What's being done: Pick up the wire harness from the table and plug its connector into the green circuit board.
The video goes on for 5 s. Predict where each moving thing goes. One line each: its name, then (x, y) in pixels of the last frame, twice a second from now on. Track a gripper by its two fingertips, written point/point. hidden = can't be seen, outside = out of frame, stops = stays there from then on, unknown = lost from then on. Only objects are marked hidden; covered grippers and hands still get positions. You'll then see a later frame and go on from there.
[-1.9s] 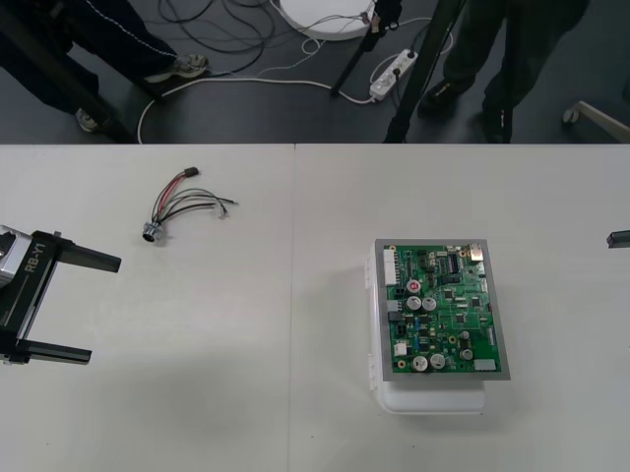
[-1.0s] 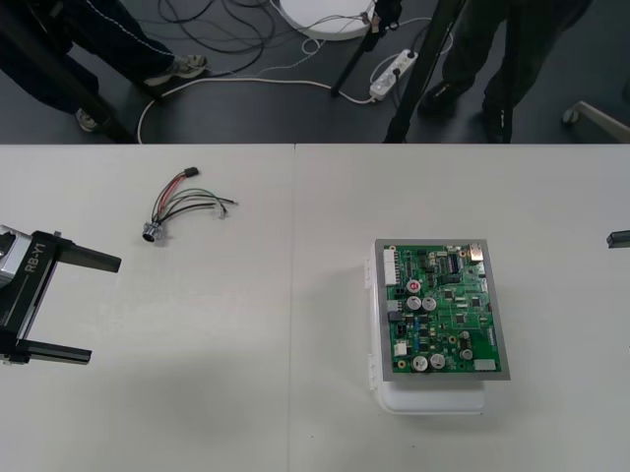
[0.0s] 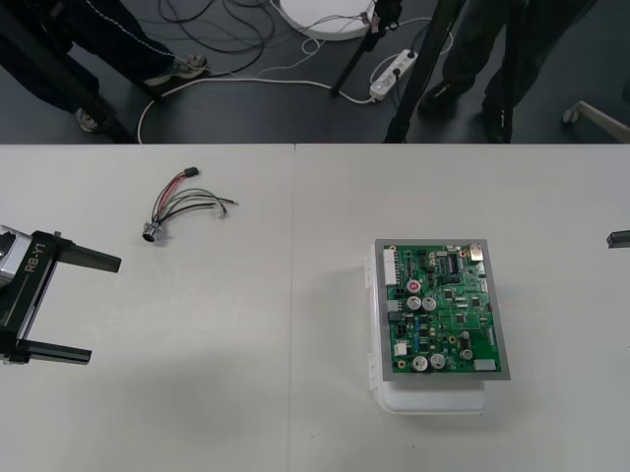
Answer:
robot's left gripper: (84, 355)/(113, 275) (84, 355)/(113, 275) (93, 357)/(120, 277) (95, 353)/(120, 275) (105, 326)/(112, 263) (132, 292)/(123, 239) (155, 270)/(134, 230) (158, 249)/(128, 220) (156, 238)/(122, 211) (161, 233)/(125, 206) (167, 237)/(130, 210)
robot's right gripper: (628, 345)/(608, 249) (628, 345)/(608, 249) (628, 345)/(608, 249) (628, 345)/(608, 249) outside/(610, 254) (628, 353)/(609, 260) (579, 368)/(574, 282) (550, 363)/(548, 284) (552, 385)/(535, 300) (549, 375)/(535, 292) (551, 360)/(540, 279)

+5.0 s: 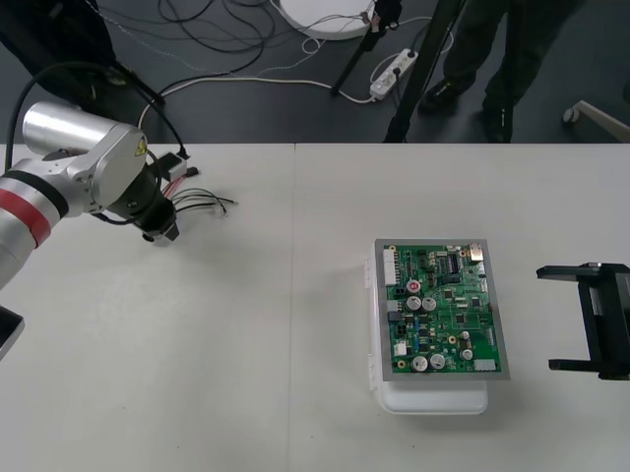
multicolored wire harness: (184, 205) (184, 205) (184, 205) (184, 201) (185, 195) (185, 189) (201, 163) (217, 145) (234, 162) (253, 175) (285, 188)
robot's left gripper: (167, 237)/(130, 210) (166, 242)/(128, 216) (162, 245)/(124, 219) (153, 237)/(135, 225) (151, 235)/(137, 226) (153, 224)/(139, 216) (160, 200)/(146, 193) (187, 189)/(175, 180) (199, 216)/(189, 204) (210, 235)/(200, 217) (244, 241)/(236, 218)
robot's right gripper: (551, 360)/(540, 279) (550, 354)/(539, 274) (547, 352)/(535, 273) stops

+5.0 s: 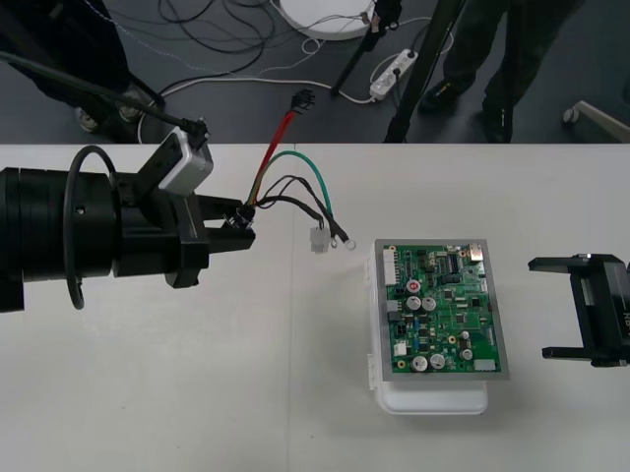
multicolored wire harness: (285, 188) (293, 224) (325, 242) (343, 223) (355, 209) (354, 207) (353, 207) (351, 205) (350, 202) (360, 195) (367, 191)
robot's left gripper: (244, 241)/(236, 218) (250, 246)/(246, 219) (269, 255)/(266, 229) (290, 240)/(286, 213) (301, 225)/(296, 199) (302, 222)/(296, 197) (302, 222)/(297, 197) (300, 218)/(294, 193) (299, 216)/(292, 191) (305, 211)/(298, 187) (312, 209)/(304, 184)
robot's right gripper: (544, 348)/(532, 270) (544, 348)/(532, 270) (544, 348)/(531, 270) (543, 341)/(529, 263) (534, 333)/(511, 250) (526, 298)/(513, 220) (475, 253)/(490, 188) (447, 198)/(485, 155) (424, 183)/(472, 159) (400, 169)/(453, 151) (391, 147)/(445, 134)

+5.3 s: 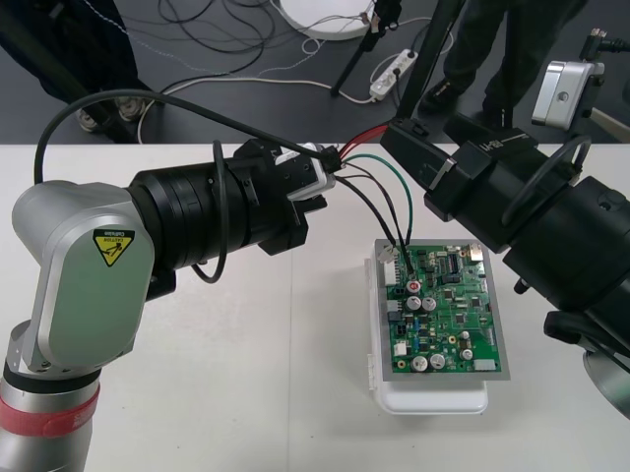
multicolored wire harness: (371, 189) (371, 188) (371, 187) (372, 187) (406, 169) (397, 171) (408, 175) (425, 198) (418, 213) (395, 216) (374, 220)
robot's left gripper: (316, 206)/(308, 181) (317, 205)/(308, 181) (317, 205)/(308, 181) (317, 205)/(308, 181) (325, 222)/(305, 165) (335, 232)/(312, 161) (318, 248)/(300, 173) (287, 260)/(277, 178) (247, 277)/(254, 193) (240, 276)/(256, 187) (291, 253)/(296, 161)
robot's right gripper: (389, 134)/(443, 123) (388, 127)/(442, 119) (406, 124)/(428, 121) (415, 123)/(420, 122) (415, 123)/(420, 122) (416, 121)/(421, 120) (432, 126)/(437, 123) (468, 161)/(471, 155) (475, 218)/(476, 209) (458, 193)/(459, 184) (414, 197)/(416, 188)

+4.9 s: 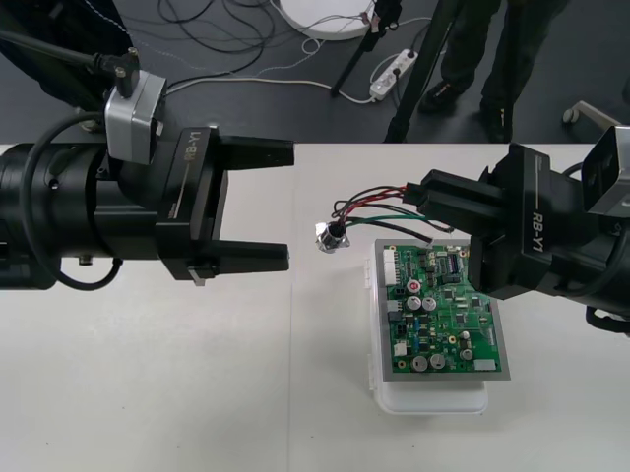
multicolored wire harness: (377, 218) (365, 224) (352, 230) (344, 235) (341, 236) (339, 238) (337, 241) (337, 241) (337, 235) stops
robot's left gripper: (282, 258)/(290, 166) (306, 247)/(311, 147) (328, 264)/(335, 163) (352, 277)/(357, 181) (354, 271)/(357, 176) (355, 227)/(356, 214) (355, 225)/(356, 215) (355, 225)/(356, 215) (355, 240)/(356, 191) (356, 262)/(356, 168) (334, 266)/(340, 172)
robot's right gripper: (421, 195)/(422, 186) (393, 209)/(394, 200) (379, 212)/(381, 203) (371, 218)/(373, 208) (370, 216)/(372, 207) (370, 212)/(372, 203) (371, 211)/(372, 201) (371, 210)/(372, 201) (371, 209)/(373, 200) (372, 209)/(373, 200) (376, 203)/(378, 194)

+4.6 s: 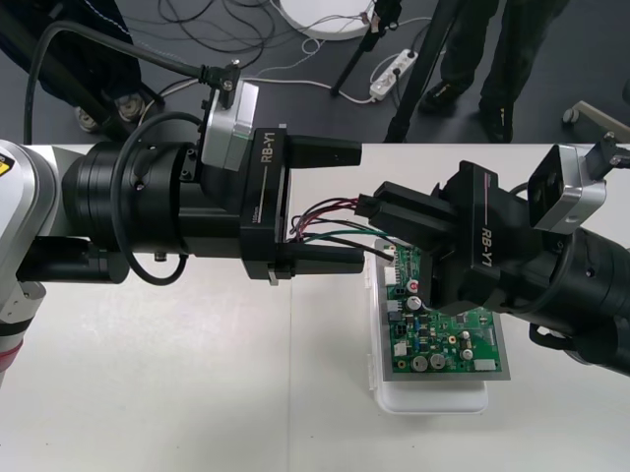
robot's left gripper: (355, 262)/(356, 168) (326, 266)/(334, 173) (281, 242)/(290, 152) (232, 232)/(248, 140) (229, 239)/(246, 150) (247, 245)/(259, 152) (271, 250)/(283, 155) (299, 248)/(310, 153) (319, 239)/(328, 147) (329, 237)/(339, 146) (339, 247)/(350, 155)

